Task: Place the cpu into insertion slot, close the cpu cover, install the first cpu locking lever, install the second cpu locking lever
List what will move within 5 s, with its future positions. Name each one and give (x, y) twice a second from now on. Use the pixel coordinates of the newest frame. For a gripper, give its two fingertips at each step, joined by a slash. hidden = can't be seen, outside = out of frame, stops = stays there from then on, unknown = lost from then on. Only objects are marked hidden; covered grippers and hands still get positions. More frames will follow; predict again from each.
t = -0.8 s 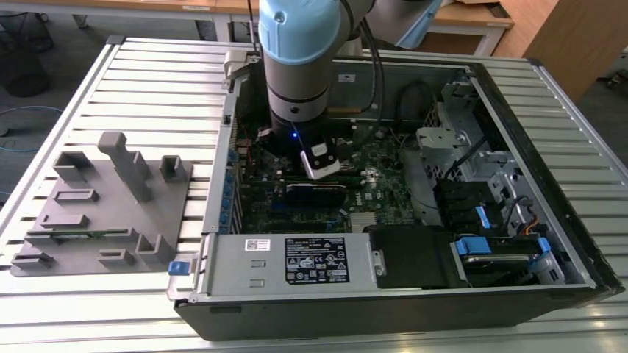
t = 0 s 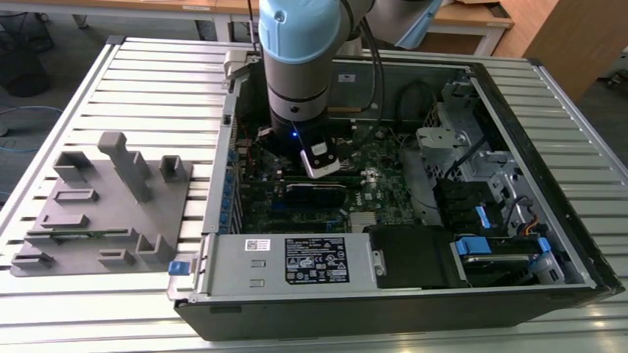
gripper: (299, 174)/(299, 174) (299, 174)/(299, 174) (299, 174)/(299, 174) (299, 174)/(299, 174) (299, 176)/(299, 176) (299, 176)/(299, 176) (300, 173)/(299, 173) (300, 167)/(300, 167) (300, 160)/(300, 160) (303, 159)/(303, 159) (310, 159)/(310, 159)

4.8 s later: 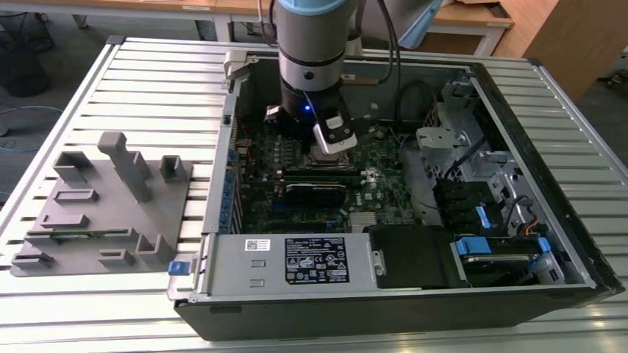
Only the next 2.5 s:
gripper: (308, 159)/(308, 159) (313, 158)/(312, 158) (316, 156)/(315, 156) (319, 154)/(318, 154) (323, 151)/(323, 151) (330, 149)/(330, 149)

